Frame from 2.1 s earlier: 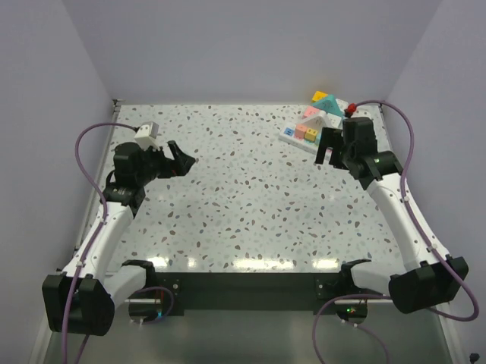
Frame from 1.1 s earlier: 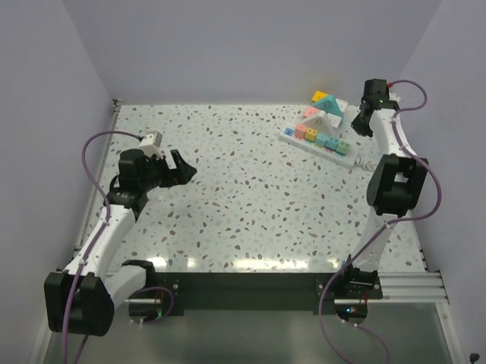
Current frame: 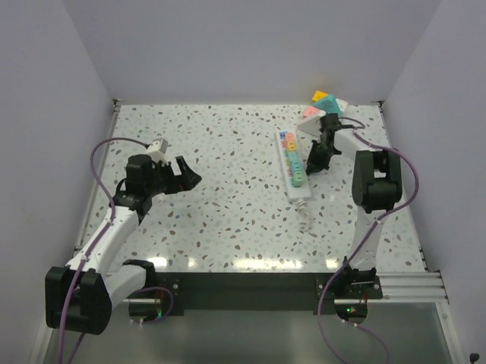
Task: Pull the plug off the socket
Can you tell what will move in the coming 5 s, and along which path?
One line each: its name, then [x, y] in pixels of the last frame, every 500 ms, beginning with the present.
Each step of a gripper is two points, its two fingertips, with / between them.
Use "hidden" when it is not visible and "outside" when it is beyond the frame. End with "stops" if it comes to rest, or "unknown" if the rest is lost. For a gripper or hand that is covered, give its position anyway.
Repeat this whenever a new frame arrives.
white power strip: [293, 165] [257, 178] [257, 178] [259, 179] [266, 184] [273, 187] [274, 186] stops
green plug: [298, 179] [244, 188] [241, 187] hidden [251, 191] [258, 195] [258, 195] [258, 193] [248, 181] [235, 168] hidden
teal plug: [296, 168] [252, 179] [250, 179] hidden [258, 183] [264, 185] stops
light blue plug: [294, 158] [259, 170] [258, 171] [260, 173] [266, 175] [272, 176] [272, 175] [270, 174] [268, 174] stops
small yellow plug: [292, 147] [266, 161] [266, 163] [268, 164] [275, 167] [280, 168] [278, 166] [275, 164] [272, 164] stops
small salmon plug: [289, 138] [273, 153] [273, 155] [276, 157] [282, 160] [286, 160] [284, 158] [281, 157] [277, 156] stops
robot's left gripper: [180, 181]/[200, 178] [207, 171]/[229, 175] [223, 173]/[239, 189] [241, 184]/[243, 188] [249, 189]/[253, 193] [257, 189]/[261, 191] [255, 191]/[264, 194] [256, 194]/[264, 198] [252, 197]/[258, 199] [205, 165]/[211, 165] [156, 178]/[169, 171]
robot's right gripper: [306, 173]/[306, 173] [283, 179]/[289, 181] [284, 174]/[301, 180] [285, 181]/[301, 188] [269, 184]/[283, 195] [267, 196]/[276, 204] [266, 197]/[270, 202] [267, 197]/[271, 201] [266, 199]/[270, 203] [267, 199]/[272, 203] [269, 198]/[274, 202]

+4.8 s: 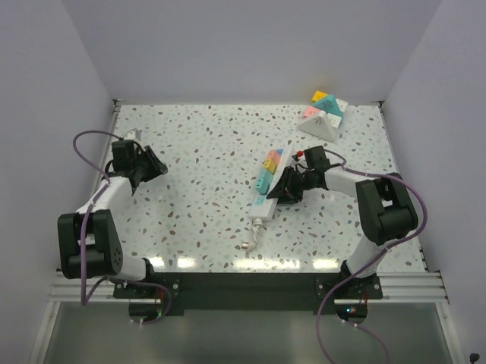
white power strip: [272, 184] [272, 184] [270, 182] [268, 183] [265, 186] [263, 183] [264, 182] [264, 181] [257, 182] [251, 185] [245, 188]
teal plug: [262, 185] [262, 186] [260, 187] [260, 186] [256, 186] [220, 172] [181, 176] [174, 174] hidden hidden hidden
light blue plug: [266, 175] [266, 176] [263, 176] [262, 177] [259, 178] [258, 176] [258, 175] [257, 175] [249, 177] [244, 177] [235, 183]
small yellow plug: [270, 165] [269, 165] [266, 165] [264, 166] [260, 168] [260, 165] [260, 164] [259, 164] [250, 166] [246, 168] [237, 172]
small salmon plug: [273, 156] [273, 156] [269, 156] [266, 157] [262, 158] [262, 155] [263, 155] [261, 155] [251, 157] [247, 159] [237, 163]
robot's left gripper: [160, 171]/[166, 167] [152, 186]/[171, 176] [216, 174]/[235, 175] [251, 183]/[267, 186] [253, 189]/[259, 190] [217, 171]/[223, 171] [164, 173]/[170, 170] [165, 168]/[187, 161] [229, 176]/[247, 178] [242, 179]/[251, 179] [237, 182]/[243, 182]
robot's right gripper: [269, 198]/[274, 202] [270, 198]/[275, 202] [268, 197]/[274, 201] [266, 198]/[271, 201] [265, 201]/[270, 204] [264, 198]/[270, 202] [265, 197]/[271, 201] [263, 196]/[269, 199] [256, 198]/[262, 200] [251, 200]/[258, 203] [250, 204]/[257, 206]

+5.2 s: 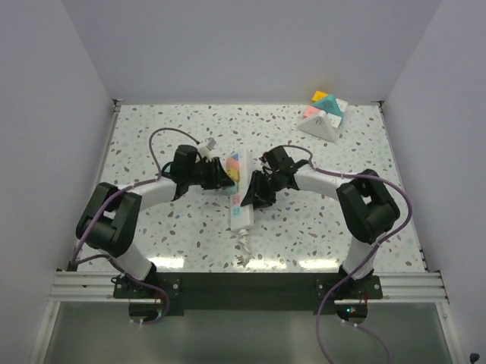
white power strip: [241, 190] [250, 183] [252, 182] [253, 182] [249, 183] [247, 184] [245, 190] [250, 190] [259, 184] [260, 186] [256, 192]
light blue plug: [230, 186] [210, 176] [194, 181] [183, 184] [183, 184] [183, 184] hidden hidden [183, 184] stops
small yellow plug: [232, 174] [244, 166] [245, 166] [246, 165] [243, 168] [240, 171] [237, 176] [227, 177] [206, 173] [183, 170] hidden
small salmon plug: [232, 165] [245, 156] [246, 156] [248, 155] [244, 157] [241, 159] [239, 163] [246, 162] [258, 157] [257, 158] [247, 166]
robot's left gripper: [227, 183]/[233, 182] [193, 165]/[199, 164] [171, 176]/[190, 169] [205, 166]/[224, 166] [226, 170]/[244, 171] [237, 168]/[244, 168] [238, 175]/[244, 175] [234, 177]/[240, 177] [205, 170]/[211, 169] [171, 171]/[189, 163] [220, 161]/[237, 161]
robot's right gripper: [245, 205]/[252, 208] [252, 198]/[259, 201] [255, 198]/[262, 201] [254, 198]/[261, 200] [250, 198]/[257, 201] [247, 201]/[255, 202] [240, 202]/[257, 206] [240, 202]/[247, 204] [256, 190]/[262, 193] [256, 192]/[263, 195] [249, 200]/[256, 202]

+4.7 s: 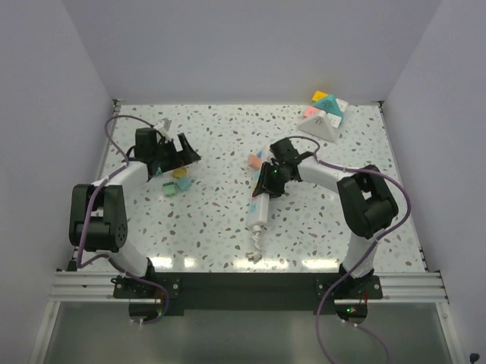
white power strip: [260, 190] [252, 195] [252, 195] [252, 202] [255, 203] [272, 206] [339, 219] [369, 230] stops
small salmon plug: [254, 161] [241, 170] [241, 171] [241, 177] [224, 173] [175, 160] hidden hidden [177, 156] stops
robot's left gripper: [182, 164]/[200, 158] [231, 164]/[248, 163] [241, 169]/[248, 169] [244, 177]/[250, 176] [228, 172]/[233, 171] [171, 156]/[178, 153] [162, 168]/[180, 158] [172, 162]/[190, 153] [182, 157]/[199, 150] [183, 159]/[200, 153] [184, 161]/[200, 156]
robot's right gripper: [254, 196]/[261, 198] [246, 203]/[253, 204] [246, 204]/[253, 205] [245, 201]/[252, 203] [248, 200]/[255, 202] [266, 196]/[272, 199] [344, 212]/[349, 220] [367, 222]/[372, 239] [361, 215]/[368, 239] [356, 205]/[361, 221] [357, 195]/[358, 199]

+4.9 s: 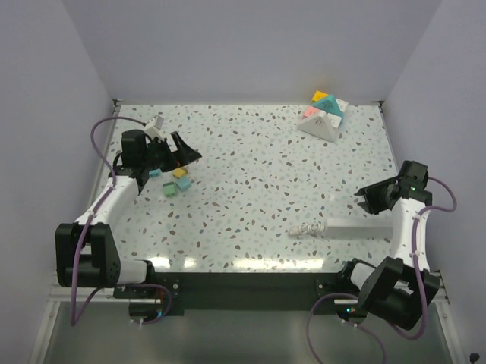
white power strip: [371, 228] [372, 231] [374, 249] stops
white triangular socket: [318, 126] [318, 126] [318, 126] [318, 126] [318, 126] [318, 126] [318, 126] [314, 123] [305, 134] [290, 164] [271, 203]
pink cube plug: [311, 113] [311, 113] [311, 113] [311, 113] [311, 113] [311, 113] [311, 113] [308, 110] [297, 121] [275, 157] [249, 205]
white cube plug: [333, 121] [333, 121] [333, 121] [333, 121] [333, 121] [333, 121] [333, 121] [330, 118] [318, 123] [293, 148] [260, 182]
robot's left gripper: [184, 161]/[200, 155] [185, 167]/[201, 161] [186, 170]/[201, 164] [187, 170]/[202, 165] [187, 171]/[202, 165] [188, 172]/[203, 165] [188, 169]/[203, 162] [190, 159]/[204, 151] [190, 159]/[205, 151] [209, 167]/[222, 164] [232, 179]/[243, 186]
robot's right gripper: [356, 194]/[359, 202] [354, 219]/[354, 219] [353, 232]/[353, 232] [352, 243]/[352, 243] [352, 238]/[352, 238] [361, 183]/[362, 185] [333, 119]/[338, 142] [322, 114]/[313, 133] [312, 130]/[310, 137] [283, 159]/[288, 164] [269, 198]/[275, 201]

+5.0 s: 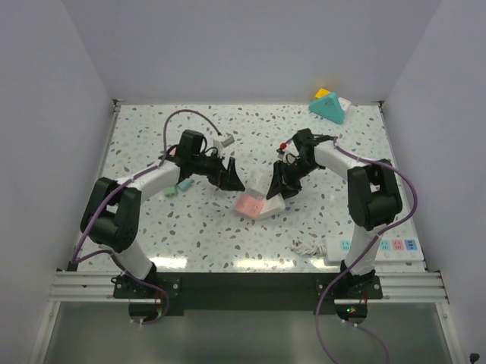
small yellow plug: hidden hidden [180, 172] [180, 172] hidden hidden [185, 170] [191, 170] hidden hidden [193, 171]
pink cube plug: [249, 205] [251, 205] [252, 205] [251, 202] [234, 189] [195, 176] [172, 169] [171, 166] [169, 162] [169, 163] hidden
white cube plug: [260, 182] [260, 182] [260, 182] [259, 179] [258, 175] [262, 177] [264, 178] [261, 183] [258, 186] [257, 187] [243, 181]
robot's left gripper: [233, 181]/[245, 188] [241, 200]/[252, 211] [244, 207]/[252, 214] [243, 205]/[252, 211] [225, 176]/[235, 181] [179, 160]/[193, 158] [157, 172]/[179, 164] [224, 161]/[243, 166] [247, 172]/[263, 182] [255, 186]/[266, 193] [241, 190]/[252, 191]
robot's right gripper: [269, 198]/[275, 201] [269, 198]/[275, 200] [267, 198]/[275, 201] [267, 200]/[273, 201] [270, 194]/[278, 196] [272, 195]/[279, 197] [270, 198]/[277, 199] [269, 201]/[276, 202] [267, 203]/[274, 205] [268, 204]/[274, 206] [260, 208]/[267, 210]

